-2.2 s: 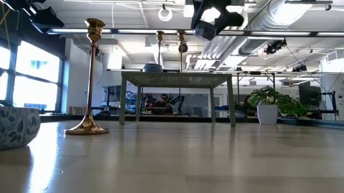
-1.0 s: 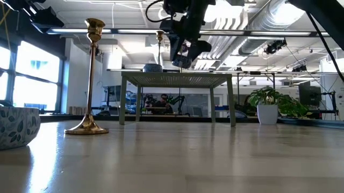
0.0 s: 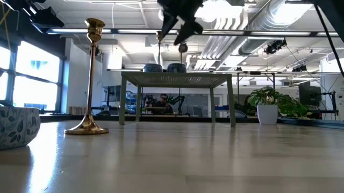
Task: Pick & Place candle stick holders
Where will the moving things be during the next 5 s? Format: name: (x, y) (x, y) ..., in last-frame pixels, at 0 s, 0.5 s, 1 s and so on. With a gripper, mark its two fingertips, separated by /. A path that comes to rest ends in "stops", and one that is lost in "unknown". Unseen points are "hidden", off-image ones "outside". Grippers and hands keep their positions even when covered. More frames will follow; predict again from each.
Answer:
tall brass candlestick: (90, 78) (90, 78) (90, 78) (90, 78) (90, 78) (90, 78) (90, 78) (90, 78) (90, 78) (98, 65) (110, 46)
robot's left gripper: (63, 25)/(45, 2) (63, 25)/(45, 2) (72, 28)/(62, 9) (80, 31)/(56, 9) (98, 38)/(69, 15) (105, 42)/(73, 19) (106, 41)/(73, 18) (111, 48)/(84, 28) (109, 43)/(96, 33) (111, 34)/(103, 28) outside
robot's right gripper: (163, 37)/(175, 44) outside outside outside outside outside outside outside outside outside outside

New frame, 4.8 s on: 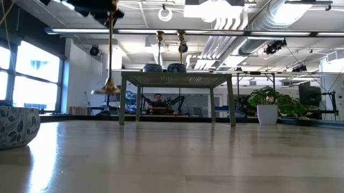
tall brass candlestick: (110, 46) hidden hidden hidden hidden hidden hidden hidden hidden hidden (212, 22)
robot's left gripper: (121, 14)/(115, 9) outside outside outside outside outside outside outside outside stops
robot's right gripper: outside outside outside outside outside outside outside outside outside outside (208, 19)/(209, 20)

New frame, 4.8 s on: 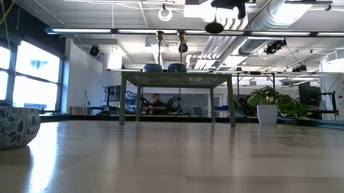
tall brass candlestick: (216, 12) (207, 36) (202, 55) (202, 54) stops
robot's right gripper: (212, 3)/(212, 3) (201, 39)/(202, 39) (197, 55)/(197, 55) (193, 55)/(194, 55) (193, 55)/(194, 56) (193, 55)/(196, 58) (198, 44)/(203, 48) (224, 28)/(229, 35) (229, 4)/(231, 17) outside/(236, 13) outside/(234, 10)

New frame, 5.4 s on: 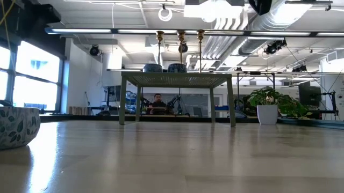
blue leaf-patterned ceramic holder: (14, 128) (14, 128) (14, 128) (14, 128) (14, 128) (14, 128) (15, 128) (17, 127) (17, 127) (17, 127) (31, 88)
robot's left gripper: (27, 36)/outside (13, 29)/outside (2, 62)/outside (29, 82)/outside (48, 91)/outside (33, 97)/outside (33, 112)/outside (50, 131)/outside (40, 137)/outside (32, 139)/outside (54, 113)/(1, 120)

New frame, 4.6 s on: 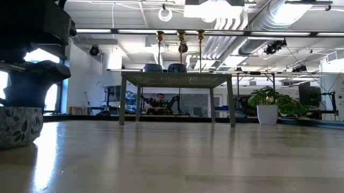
blue leaf-patterned ceramic holder: (17, 127) (34, 79) hidden hidden hidden hidden hidden hidden hidden hidden hidden
robot's left gripper: (31, 139)/outside (59, 98)/(11, 103) (117, 7)/outside outside outside outside outside outside outside stops

